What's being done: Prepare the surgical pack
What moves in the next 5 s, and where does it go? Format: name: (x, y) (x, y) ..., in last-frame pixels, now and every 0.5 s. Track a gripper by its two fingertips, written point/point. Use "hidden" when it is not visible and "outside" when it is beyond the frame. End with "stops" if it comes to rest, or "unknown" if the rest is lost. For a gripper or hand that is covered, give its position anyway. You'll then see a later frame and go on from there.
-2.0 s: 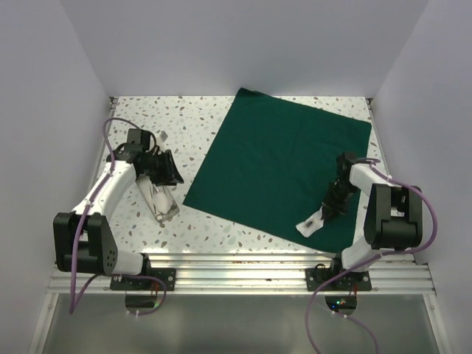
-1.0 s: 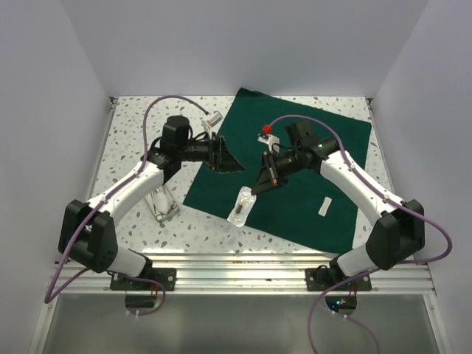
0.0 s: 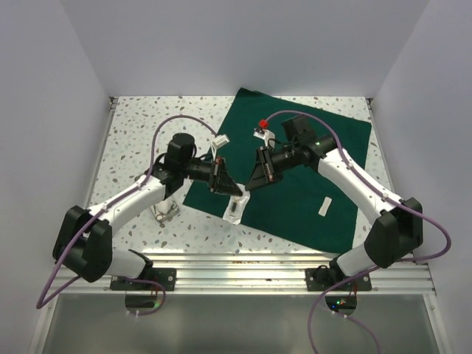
clear plastic pouch: (236, 204) (170, 184) (158, 192) stops
small white strip packet: (325, 206) (325, 206) (325, 206) (325, 206) (325, 206) (325, 206) (323, 203) (311, 183) (285, 180) (277, 180) (264, 200)
robot's left gripper: (242, 193)/(242, 193) (171, 171)/(171, 171) (159, 177)/(159, 177) (151, 181)/(157, 177) (134, 173)/(144, 166) (171, 176)/(181, 172) (185, 171)/(195, 168) (221, 169)/(231, 168) (260, 176)/(271, 176) (265, 179)/(275, 178) (267, 174)/(279, 174)
robot's right gripper: (246, 188)/(248, 188) (264, 189)/(281, 191) (266, 194)/(282, 196) (267, 193)/(284, 196) (313, 189)/(332, 197) (321, 199)/(334, 205) (325, 201)/(329, 202) (307, 171)/(310, 172) (275, 171)/(278, 172) stops

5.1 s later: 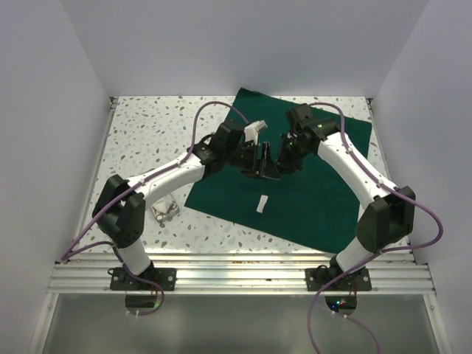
small white strip packet: (262, 204) (262, 204) (262, 204) (261, 204) (260, 201) (246, 183) (239, 179) (190, 183) (158, 190) stops
robot's left gripper: (268, 176)/(280, 176) (222, 166)/(234, 164) (220, 175)/(232, 172) (220, 176)/(231, 173) (221, 177)/(233, 173) (236, 175)/(244, 172) (241, 176)/(243, 175) (203, 166)/(203, 166) (159, 184)/(159, 184) (152, 191)/(160, 185) (140, 184)/(151, 177)
robot's right gripper: (272, 173)/(274, 174) (259, 201)/(268, 204) (258, 203)/(263, 205) (260, 210)/(264, 211) (261, 208)/(261, 208) (243, 186)/(243, 186) (239, 187)/(239, 187) (245, 192)/(257, 193) (251, 199)/(263, 200) (209, 189)/(221, 188) (179, 199)/(189, 197)

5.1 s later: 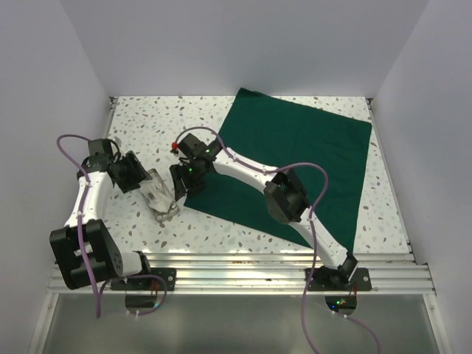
clear plastic pouch: (156, 192) (156, 192) (155, 189) (158, 187) (167, 175) (215, 150) (260, 152) (269, 155) (265, 165) (260, 173) (258, 179)
small white strip packet: (156, 192) (156, 192) (156, 189) (160, 187) (168, 175) (216, 150) (262, 151) (271, 155) (267, 164) (262, 173) (260, 178)
metal instrument tray: (157, 195) (157, 195) (157, 193) (160, 190) (168, 179) (217, 154) (263, 155) (272, 158) (269, 168) (264, 176) (263, 181)
green surgical drape: (285, 170) (285, 170) (285, 170) (285, 170) (285, 170) (285, 170) (285, 170) (284, 171) (281, 179) (277, 185) (276, 189)
robot's left gripper: (140, 185)/(151, 178) (138, 191)/(149, 183) (138, 192)/(148, 184) (129, 177)/(140, 169) (125, 172)/(136, 164) (149, 179)/(158, 173) (201, 186)/(207, 183) (210, 180)/(215, 177) (204, 211)/(208, 208) (201, 194)/(208, 191) (206, 159)/(212, 155)
robot's right gripper: (177, 200)/(187, 197) (173, 203)/(178, 202) (174, 201)/(176, 201) (178, 199)/(178, 199) (187, 189)/(187, 189) (235, 158)/(235, 158) (277, 163)/(277, 163) (289, 166)/(291, 165) (276, 152)/(288, 148) (232, 180)/(232, 180) (220, 198)/(220, 198)

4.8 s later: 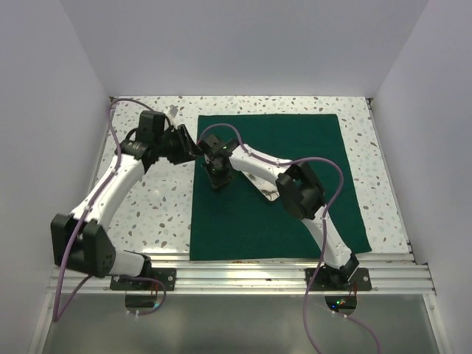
clear plastic pouch: (257, 178) (260, 181) (262, 184) (264, 187) (253, 187) (241, 186) (230, 184) (230, 184) (231, 183) (233, 182) (235, 180)
small white strip packet: (259, 177) (261, 180) (264, 182) (266, 185) (255, 185) (243, 184) (232, 181) (232, 181) (233, 181) (233, 180) (236, 178)
metal instrument tray: (262, 180) (265, 182) (267, 185) (270, 187) (259, 186) (246, 185) (235, 181) (235, 181) (236, 181) (237, 179) (240, 178)
green surgical drape: (276, 187) (276, 190) (276, 193) (275, 196) (263, 194) (250, 192) (243, 188) stops
robot's left gripper: (195, 158)/(203, 154) (226, 164)/(231, 161) (205, 151)/(210, 148) (217, 154)/(220, 152) (209, 161)/(212, 158) (177, 175)/(179, 172) (167, 173)/(173, 168) (193, 183)/(199, 179) (208, 187)/(214, 183) (210, 187)/(215, 184) (213, 186)/(218, 183)
robot's right gripper: (218, 191)/(218, 191) (237, 205)/(237, 205) (232, 198)/(241, 196) (303, 181)/(303, 181) (312, 194)/(312, 194) (285, 175)/(285, 175) (274, 174)/(283, 175) (258, 181)/(268, 183) (255, 178)/(263, 180) (255, 175)/(263, 176) (259, 174)/(267, 176)

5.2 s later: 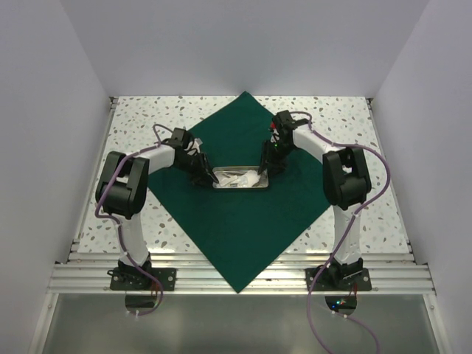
robot's left gripper: (213, 185)/(218, 182) (210, 184)/(221, 177) (179, 177)/(192, 169) (167, 183)/(181, 175) (165, 189)/(179, 181) (170, 192)/(181, 185) stops
robot's right gripper: (259, 174)/(267, 176) (261, 172)/(278, 176) (247, 200)/(263, 191) (243, 284)/(250, 266) (240, 270)/(249, 258) (243, 220)/(256, 210) (233, 272)/(239, 260) (236, 295)/(239, 285) (236, 293)/(237, 288) (237, 288)/(238, 288) (237, 279)/(241, 271)

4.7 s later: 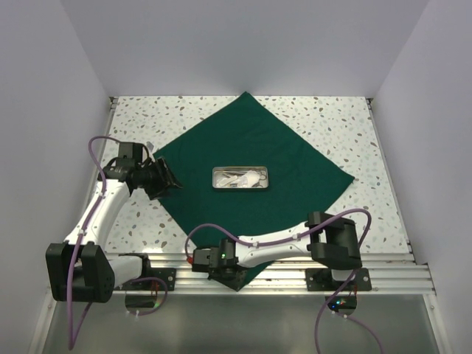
green surgical drape: (243, 188) (243, 188) (243, 188) (243, 185) (243, 176) (243, 167) (243, 161) stops
robot's left gripper: (170, 193)/(181, 186) (171, 193)/(182, 185) (172, 194)/(182, 187) (170, 194)/(181, 186) (166, 180)/(177, 173) (167, 183)/(179, 177) (163, 182)/(175, 176) (162, 179)/(173, 173) (167, 178)/(176, 172) (168, 177)/(177, 171) (181, 169)/(184, 167)
robot's right gripper: (238, 284)/(238, 284) (235, 283)/(240, 271) (234, 294)/(239, 280) (237, 267)/(237, 267) (236, 169)/(236, 169) (229, 141)/(229, 141) (244, 133)/(244, 133) (243, 140)/(243, 140) (248, 136)/(248, 136) (243, 126)/(257, 123) (281, 118)/(284, 118)

